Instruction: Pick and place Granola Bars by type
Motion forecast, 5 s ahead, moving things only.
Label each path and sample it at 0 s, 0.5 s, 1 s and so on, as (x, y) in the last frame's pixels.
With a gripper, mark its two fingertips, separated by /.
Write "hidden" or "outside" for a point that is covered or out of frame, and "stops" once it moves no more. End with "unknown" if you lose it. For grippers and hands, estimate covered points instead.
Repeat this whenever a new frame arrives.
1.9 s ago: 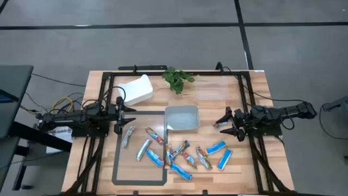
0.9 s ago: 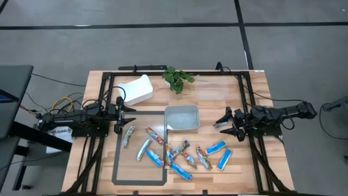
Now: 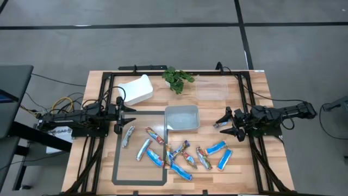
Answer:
red and green granola bar: (155, 136) (155, 136) (155, 136) (155, 136) (155, 136) (155, 136) (156, 136) (156, 136) (159, 125) (167, 111) (162, 90)
robot's left gripper: (137, 111)/(136, 119) (137, 114)/(136, 118) (140, 107)/(140, 112) (155, 123)/(154, 129) (158, 134)/(156, 139) (155, 132)/(153, 136) (157, 134)/(154, 138) (156, 137)/(156, 137) (161, 124)/(161, 125) (170, 110)/(170, 111) (165, 87)/(166, 88)

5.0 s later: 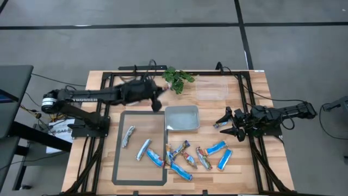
red and green granola bar: (162, 90) (145, 87) (133, 85) (139, 89) (142, 91) stops
robot's left gripper: (165, 87)/(166, 88) (140, 72)/(141, 72) (133, 82)/(133, 82) (131, 80)/(134, 83) (139, 81)/(143, 84) (160, 105)/(160, 109) (161, 132)/(159, 137) (155, 141)/(153, 146) (156, 153)/(153, 158) (155, 155)/(152, 159) (155, 156)/(153, 158)

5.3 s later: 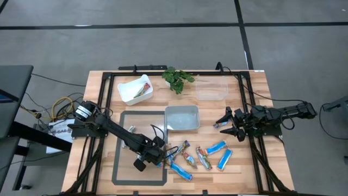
blue and pink granola bar: (155, 159) (161, 160) (161, 162) (160, 163) (160, 163) (160, 164) (165, 165) (171, 166) (186, 158) (198, 132) (187, 93)
robot's left gripper: (155, 157)/(155, 158) (169, 152)/(169, 153) (165, 151)/(165, 151) (160, 161)/(159, 162) (164, 156)/(157, 162) (165, 158)/(159, 163) (161, 161)/(160, 163) (166, 164)/(166, 165) (189, 160)/(189, 160) (200, 133)/(200, 133) (187, 89)/(187, 90)

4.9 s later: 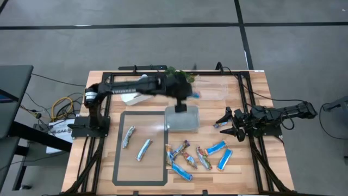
blue and pink granola bar: (190, 94) (167, 86) (144, 79) (136, 82) (136, 88) (135, 91) (133, 89) hidden hidden (133, 89) (133, 89)
robot's left gripper: (190, 94)/(191, 95) (160, 73)/(161, 74) (136, 77)/(136, 77) (134, 82)/(134, 82) (135, 90)/(135, 90) (135, 88)/(137, 90) (141, 82)/(144, 85) (149, 101)/(150, 106) (144, 144)/(141, 150) (144, 140)/(144, 146) (143, 139)/(145, 143)

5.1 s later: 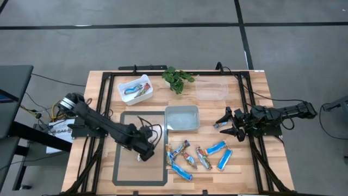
blue and white granola bar: (144, 150) (144, 150) (144, 150) (144, 150) (162, 149) (178, 147) (185, 134) (184, 113) (176, 113) (173, 114) (180, 117)
robot's left gripper: (143, 141)/(145, 145) (144, 145)/(147, 148) (145, 142)/(148, 145) (146, 146)/(147, 147) (159, 145)/(160, 146) (183, 138)/(184, 140) (188, 128)/(189, 130) (187, 101)/(188, 103) (180, 104)/(181, 106) (174, 107)/(174, 109) (174, 109)/(175, 114)

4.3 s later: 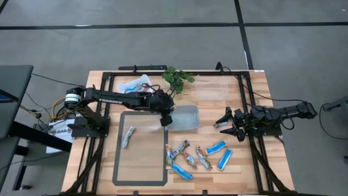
blue and white granola bar: (171, 113) (178, 116) (185, 119) stops
silver granola bar: (128, 137) (128, 137) (128, 137) (128, 137) (128, 137) (128, 137) (128, 137) (128, 137) (128, 137) (128, 137) (134, 140)
robot's left gripper: (172, 108)/(173, 109) (174, 109)/(174, 112) (174, 112)/(175, 117) (177, 124)/(178, 130) (171, 150)/(172, 155) (157, 154)/(160, 158) (134, 139)/(139, 143) (124, 137)/(129, 139) (124, 137)/(129, 139) (124, 137)/(129, 139) (129, 139)/(129, 139)

